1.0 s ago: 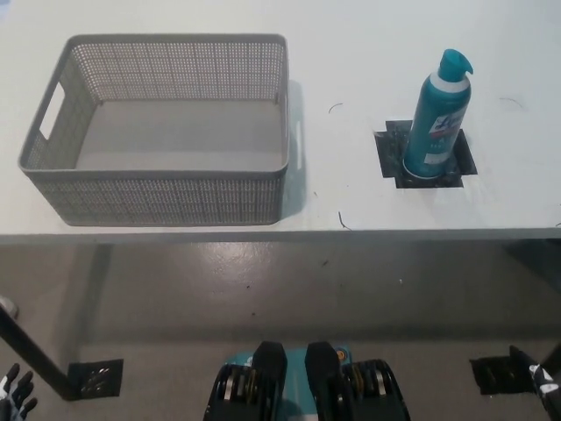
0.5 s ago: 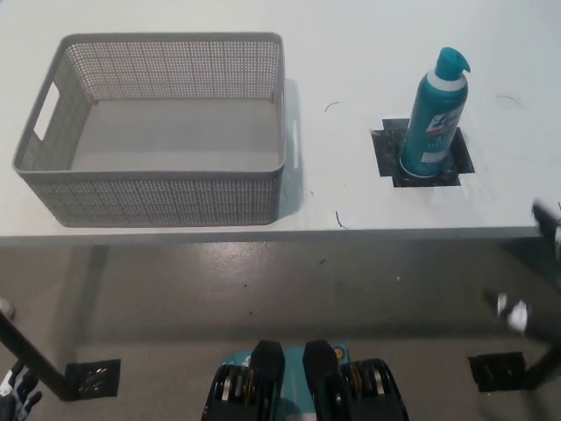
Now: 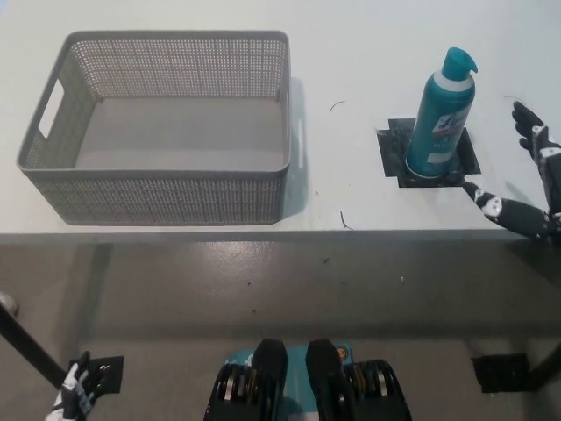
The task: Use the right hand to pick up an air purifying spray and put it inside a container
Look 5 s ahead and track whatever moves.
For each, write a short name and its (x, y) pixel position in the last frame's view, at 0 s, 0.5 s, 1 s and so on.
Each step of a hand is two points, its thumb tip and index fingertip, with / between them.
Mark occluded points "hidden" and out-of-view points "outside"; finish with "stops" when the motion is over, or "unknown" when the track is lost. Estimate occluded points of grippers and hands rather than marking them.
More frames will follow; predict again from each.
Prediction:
teal air purifying spray can: (439, 116) (439, 116) (433, 107) (430, 104) (432, 100) (442, 46) (309, 0) (206, 18) (224, 92) (226, 116) (228, 116)
left robot hand: (86, 353)/(103, 366) (74, 362)/(96, 367) (56, 368)/(77, 376) (53, 361)/(73, 370) (54, 357)/(72, 365) (59, 355)/(75, 365) (71, 352)/(85, 360) (95, 343)/(106, 352) (104, 342)/(115, 351) (105, 345)/(116, 353) (102, 346)/(112, 355)
right robot hand: (465, 184)/(515, 103) (444, 163)/(486, 86) (410, 134)/(461, 61) (401, 118)/(458, 58) (422, 81)/(471, 62) (442, 11)/(491, 6) outside (198, 3)/(238, 0) (198, 66)/(247, 46) (197, 83)/(225, 33) (237, 0)/(270, 0)

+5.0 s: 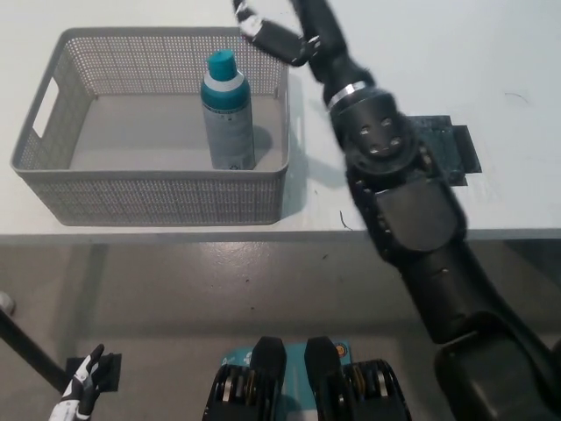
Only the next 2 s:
left robot hand: (102, 346)/(112, 355) (99, 347)/(110, 358) (72, 349)/(83, 358) (39, 346)/(52, 354) (37, 351)/(50, 359)
right robot hand: (237, 0)/(270, 0) (346, 32)/(386, 0) (474, 345)/(519, 274) (517, 364)/(559, 338) (508, 357)/(559, 338)

